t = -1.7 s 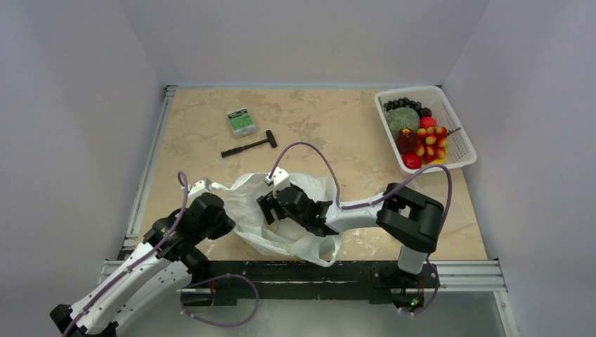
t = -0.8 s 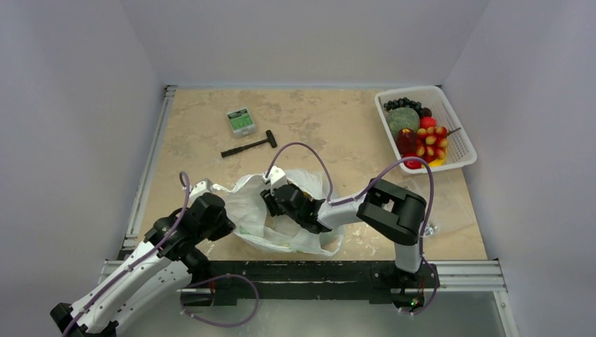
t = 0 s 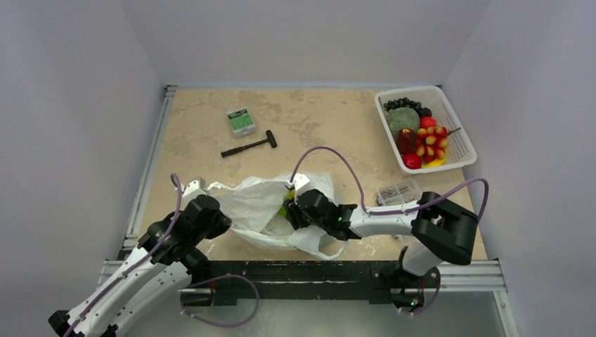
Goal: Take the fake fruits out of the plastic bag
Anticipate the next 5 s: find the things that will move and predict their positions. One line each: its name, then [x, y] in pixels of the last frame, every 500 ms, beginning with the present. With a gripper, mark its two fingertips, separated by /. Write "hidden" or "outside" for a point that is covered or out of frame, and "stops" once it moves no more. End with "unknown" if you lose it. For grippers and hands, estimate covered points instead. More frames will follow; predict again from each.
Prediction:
green starfruit: [288, 204] [276, 195] [261, 186] [283, 171] [348, 125] hidden hidden hidden [426, 155] stops
robot's left gripper: [230, 221]/[230, 221] [224, 212]/[224, 212] [208, 205]/[208, 205] [202, 200]/[202, 200] [202, 198]/[202, 198] [202, 198]/[202, 198] [201, 198]/[201, 198] [213, 198]/[213, 198] [235, 202]/[235, 202] stops
robot's right gripper: [287, 216]/[296, 210] [286, 212]/[295, 206] [260, 196]/[268, 189] [280, 187]/[288, 180] [355, 133]/[366, 134] [416, 124]/[425, 131] [419, 141]/[432, 154] [401, 128]/[421, 142] [302, 169]/[319, 155] [274, 217]/[285, 198] [286, 200]/[298, 181]

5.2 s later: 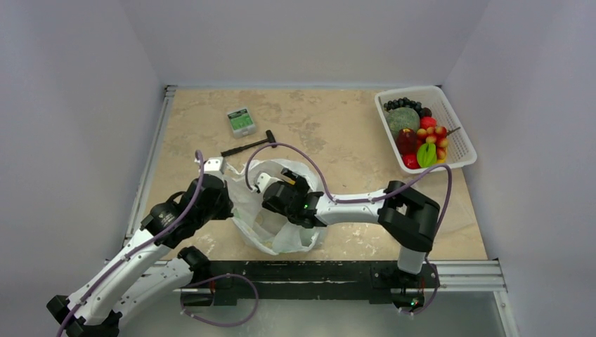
yellow lemon-like fruit: [289, 183] hidden hidden hidden [264, 203] [282, 173] [309, 125] hidden [429, 120] stops
robot's left gripper: [232, 204]/[232, 204] [231, 203]/[231, 203] [231, 203]/[231, 203] [223, 200]/[223, 200] [211, 198]/[211, 198] stops
robot's right gripper: [286, 198]/[298, 179] [287, 198]/[296, 184] [276, 199]/[285, 185] [261, 210]/[268, 193] [271, 214]/[278, 198] [256, 200]/[265, 182] [297, 139]/[313, 132] [388, 94]/[403, 102] [424, 104]/[437, 113] [417, 106]/[438, 118] [375, 98]/[400, 107]

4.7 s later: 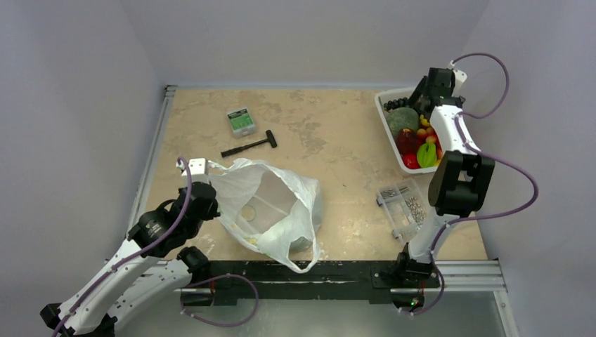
white plastic bag: [267, 209] [268, 209] [268, 209] [268, 209] [268, 209] [271, 212] [275, 225] [269, 206] [260, 176] [265, 183] [264, 180]
robot's left gripper: [213, 200]/[213, 200] [213, 199]/[213, 199] [214, 200]/[214, 200] [215, 200]/[215, 200] [213, 199]/[213, 199] [213, 200]/[213, 200] [214, 200]/[214, 200] [214, 161]/[214, 161] [218, 200]/[218, 200] [223, 197]/[223, 197] [223, 193]/[223, 193]
robot's right gripper: [417, 104]/[438, 118] [330, 122]/[354, 122] [280, 194]/[286, 182] [275, 212]/[280, 204] [281, 214]/[289, 202] [293, 232]/[308, 211] [296, 254]/[309, 231] [270, 190]/[292, 175] [273, 200]/[293, 185] [277, 204]/[294, 191] [256, 188]/[272, 177]

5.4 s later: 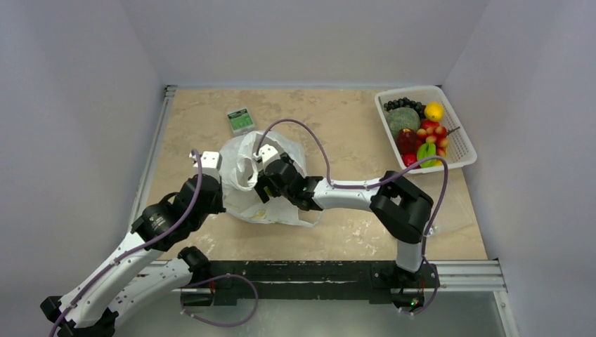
round light green fruit: [268, 188] hidden [264, 179] [284, 147] [322, 108] hidden hidden [413, 122] [413, 121] hidden hidden
robot's right gripper: [259, 188]/[279, 174] [266, 188]/[280, 177] [250, 179]/[266, 169] [263, 160]/[277, 147] [351, 97]/[371, 100] [411, 113]/[428, 121] [411, 114]/[429, 123] [405, 106]/[428, 116] [415, 100]/[439, 110] [400, 99]/[427, 105] [414, 120]/[429, 125]

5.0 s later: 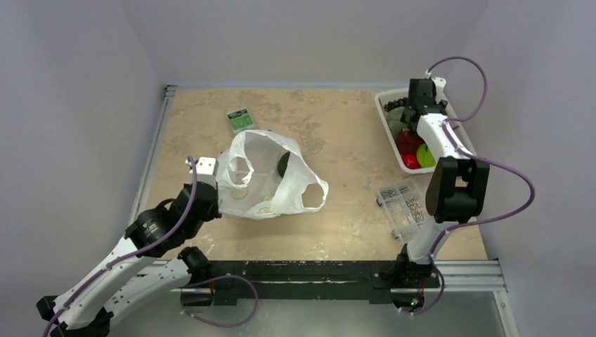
robot's right gripper: [415, 121]/[431, 126] [416, 120]/[440, 130] [383, 101]/[411, 110] [290, 164]/[305, 154] [269, 177]/[275, 170] [273, 168]/[284, 159] [280, 172]/[296, 161] [282, 173]/[290, 168] [271, 165]/[279, 161] [268, 168]/[280, 162] [278, 168]/[291, 162]

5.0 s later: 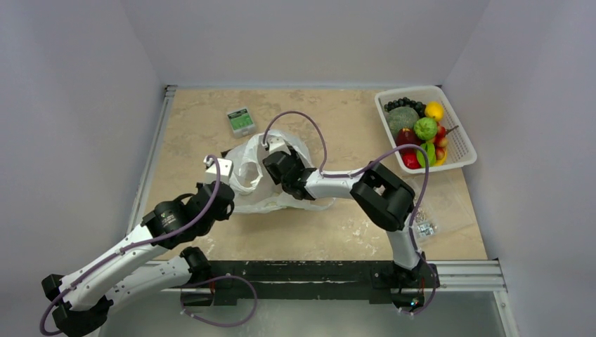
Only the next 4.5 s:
white plastic bag: [273, 175] [273, 173] [274, 171] [274, 170] [272, 169] [272, 168] [274, 172] [265, 177] [249, 197] [247, 197]
robot's left gripper: [222, 200]/[222, 200] [223, 200]/[223, 200] [223, 200]/[223, 200] [223, 200]/[223, 200] [224, 200]/[224, 200] [225, 201]/[225, 201] [235, 206]/[235, 206] [202, 188]/[202, 188] [222, 208]/[222, 208] [220, 206]/[220, 206]
robot's right gripper: [279, 169]/[293, 162] [276, 160]/[291, 152] [271, 165]/[287, 152] [281, 150]/[293, 141] [276, 150]/[292, 139] [287, 140]/[292, 137] [280, 155]/[280, 155] [262, 170]/[264, 168] [255, 187]/[262, 180] [243, 195]/[258, 180]

